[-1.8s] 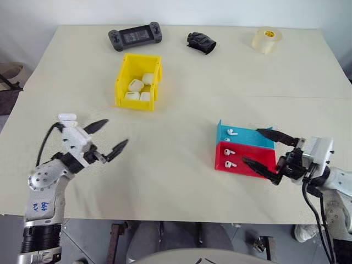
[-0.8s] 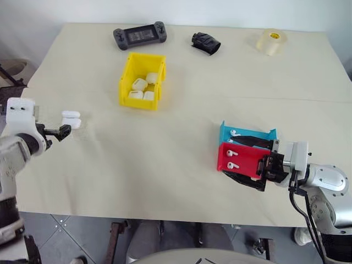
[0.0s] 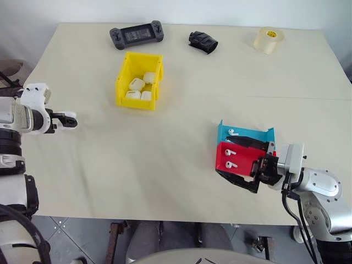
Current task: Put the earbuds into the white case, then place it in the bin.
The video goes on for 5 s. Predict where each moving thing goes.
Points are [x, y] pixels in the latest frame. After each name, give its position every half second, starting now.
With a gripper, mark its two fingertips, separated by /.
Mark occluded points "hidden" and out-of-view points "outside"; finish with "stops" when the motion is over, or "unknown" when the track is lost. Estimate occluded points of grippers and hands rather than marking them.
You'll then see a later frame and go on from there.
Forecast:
white earbud charging case: [67, 120] [68, 117] [98, 124] [160, 147] [194, 168] [196, 172] [194, 163] [194, 162] [195, 162] [195, 160] [195, 158]
white earbud: [231, 165] [231, 165] [233, 165] [235, 166] [236, 167] [236, 167] [235, 167] [235, 167] [235, 167] [235, 154] [235, 138]
white earbud: [233, 133] [233, 133] [235, 133] [238, 134] [239, 135] [239, 135] [238, 134] [238, 134] [238, 134] hidden hidden
left gripper: [74, 120]/[77, 123] [76, 121]/[80, 124] [102, 124]/[108, 135] [162, 139]/[168, 162] [196, 155]/[199, 185] [199, 157]/[201, 191] [196, 148]/[199, 182] [196, 147]/[199, 182] [196, 147]/[200, 181] [197, 146]/[201, 179] [197, 144]/[201, 178]
right gripper: [226, 137]/[215, 169] [226, 137]/[215, 169] [235, 138]/[223, 170] [271, 150]/[255, 179] [276, 158]/[260, 186] [250, 159]/[237, 183] [235, 163]/[225, 181] [236, 166]/[230, 183] [235, 164]/[228, 180] [234, 150]/[228, 164] [233, 133]/[228, 144]

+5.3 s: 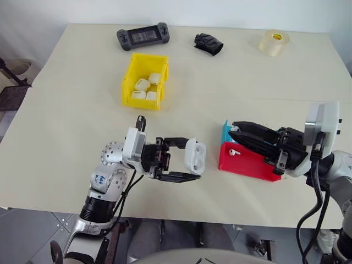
white earbud charging case: [195, 157] [199, 145] [202, 138] [202, 135] [202, 135] [198, 140] [195, 150] [196, 156] [198, 162] [199, 167] [200, 167]
white earbud: [235, 129] [228, 112] [220, 111] [213, 122] [212, 127] [205, 133] [199, 144] [201, 150] [202, 156] [203, 161] [204, 160]
left gripper: [197, 143]/[201, 177] [200, 133]/[205, 166] [202, 127]/[208, 160] [203, 125]/[210, 158] [203, 126]/[208, 158] [199, 130]/[204, 162] [195, 139]/[199, 170] [196, 144]/[201, 176] [198, 150]/[202, 182] [199, 155]/[203, 187] [200, 154]/[204, 186]
right gripper: [233, 123]/[228, 133] [225, 106]/[220, 114] [217, 104]/[211, 113] [212, 115]/[206, 123] [212, 120]/[207, 128] [247, 131]/[235, 145] [304, 148]/[282, 170] [281, 139]/[265, 159] [259, 130]/[248, 149] [240, 124]/[234, 140] [239, 126]/[235, 137]

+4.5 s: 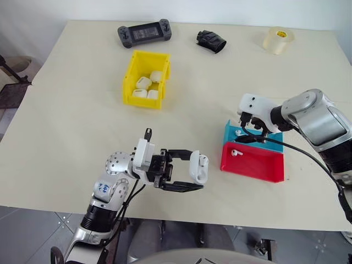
white earbud charging case: [199, 167] [200, 167] [200, 166] [197, 156] [195, 147] [200, 141] [201, 137] [201, 136] [200, 138] [199, 152] [200, 157]
white earbud: [203, 161] [204, 160] [205, 160] [201, 149] [199, 141] [205, 135] [206, 131] [207, 130] [204, 129] hidden hidden
white earbud: [239, 133] [239, 132] [238, 131] [244, 122] [245, 123] [216, 127] [203, 136] [206, 140] [203, 141] hidden hidden
left gripper: [199, 155]/[203, 187] [200, 154]/[204, 186] [200, 153]/[205, 185] [197, 145]/[202, 174] [195, 136]/[201, 165] [200, 132]/[205, 160] [202, 129]/[208, 157] [202, 128]/[207, 156] [200, 130]/[204, 156] [200, 142]/[199, 164] [200, 146]/[198, 168]
right gripper: [240, 124]/[234, 140] [239, 126]/[235, 137] [239, 128]/[236, 134] [243, 118]/[240, 126] [243, 118]/[240, 127] [216, 121]/[212, 129] [203, 129]/[199, 138] [207, 134]/[203, 144] [210, 133]/[203, 150] [207, 138]/[205, 145] [197, 156]/[196, 158]

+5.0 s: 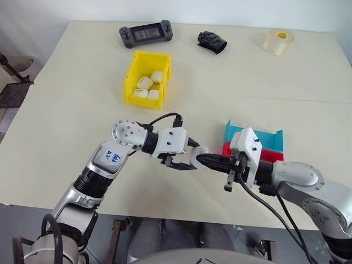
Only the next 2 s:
white earbud charging case: [200, 157] [180, 117] [170, 105] [159, 94] [149, 84]
left gripper: [200, 146]/[198, 168] [176, 110]/[185, 128] [167, 99]/[180, 117] [158, 88]/[176, 106] [141, 93]/[161, 112]
right gripper: [197, 156]/[196, 158] [234, 147]/[232, 151] [242, 141]/[233, 152] [251, 136]/[234, 153] [256, 134]/[236, 156]

